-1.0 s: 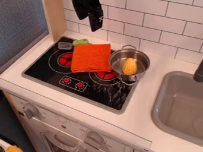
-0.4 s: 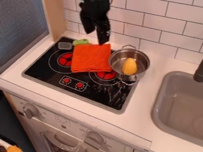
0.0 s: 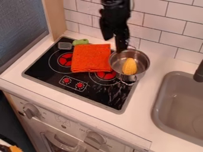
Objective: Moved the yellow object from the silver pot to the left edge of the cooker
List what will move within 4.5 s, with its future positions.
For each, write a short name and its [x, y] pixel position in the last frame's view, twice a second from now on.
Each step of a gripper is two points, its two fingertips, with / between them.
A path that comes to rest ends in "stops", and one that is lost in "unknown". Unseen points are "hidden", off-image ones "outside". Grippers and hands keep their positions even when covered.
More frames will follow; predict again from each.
yellow toy corn cob: [129, 67] [129, 67] [129, 67] [128, 65] [128, 64] [107, 60] [72, 54] [44, 50] [39, 57] [38, 60]
black robot gripper: [106, 40]/[119, 53] [115, 51]/[127, 65] [122, 59]/[134, 74] [122, 60]/[133, 73] [121, 61]/[131, 71] [100, 58]/[110, 67] [65, 52]/[76, 61] [37, 49]/[48, 58] [32, 56]/[44, 65] [28, 59]/[42, 68]

